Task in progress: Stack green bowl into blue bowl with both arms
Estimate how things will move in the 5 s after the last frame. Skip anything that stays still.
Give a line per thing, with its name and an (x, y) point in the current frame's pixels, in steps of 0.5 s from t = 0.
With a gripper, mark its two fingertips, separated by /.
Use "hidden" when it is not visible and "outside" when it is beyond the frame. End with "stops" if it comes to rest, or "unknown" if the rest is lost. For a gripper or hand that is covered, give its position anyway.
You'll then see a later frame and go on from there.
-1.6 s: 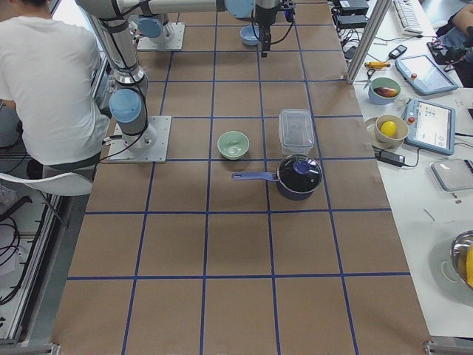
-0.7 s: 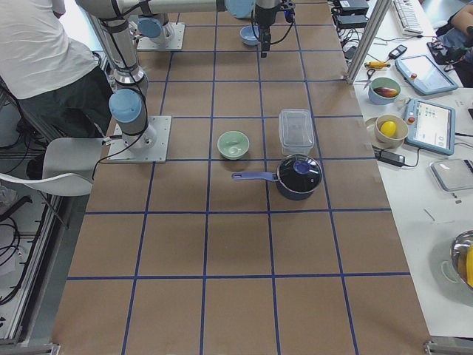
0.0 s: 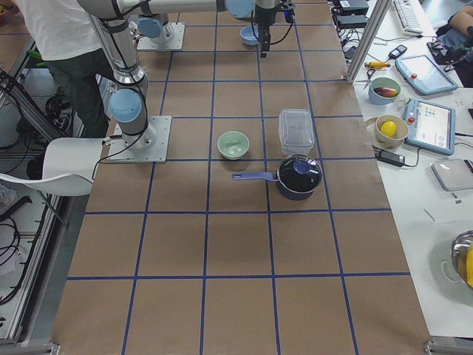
blue bowl: (251, 35) (251, 35) (251, 35) (251, 35) (254, 41) (256, 47) (257, 55) (255, 67) (253, 74) stops
robot's left gripper: outside (255, 3)/(255, 13) (251, 26)/(250, 36) (251, 38)/(251, 48) (250, 45)/(250, 47) (255, 50)/(255, 51) (252, 67)/(252, 68) (249, 78)/(250, 79) (260, 59)/(262, 65) (266, 9)/(265, 17) outside
robot's right gripper: (261, 42)/(263, 57) (261, 42)/(263, 57) (261, 43)/(263, 57) (260, 43)/(263, 58) (260, 43)/(263, 58) (260, 43)/(263, 58) (260, 43)/(263, 58) (261, 43)/(263, 58) (261, 49)/(264, 64) (257, 81)/(261, 97) (244, 122)/(246, 140)

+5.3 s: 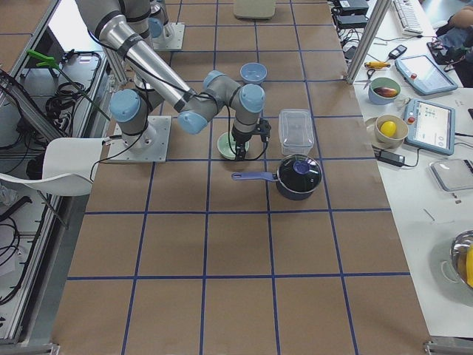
green bowl: (233, 145) (234, 145) (234, 144) (236, 143) (251, 111) (257, 92) (256, 81) (256, 70) (255, 68) (254, 71) (253, 72)
robot's right gripper: (237, 141)/(238, 160) (231, 152)/(231, 164) (232, 154)/(232, 161) (238, 155)/(238, 156) (253, 129)/(253, 130) (260, 91)/(260, 91) (257, 70)/(257, 71) (256, 71)/(256, 72) (254, 75)/(254, 75) (258, 70)/(259, 78) (267, 46)/(268, 59)

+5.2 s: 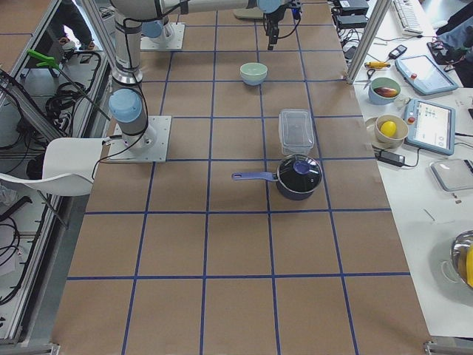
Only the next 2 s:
robot's right gripper: (268, 36)/(270, 49) (259, 25)/(263, 39) (255, 27)/(259, 40) (261, 33)/(264, 47) (259, 37)/(262, 51)

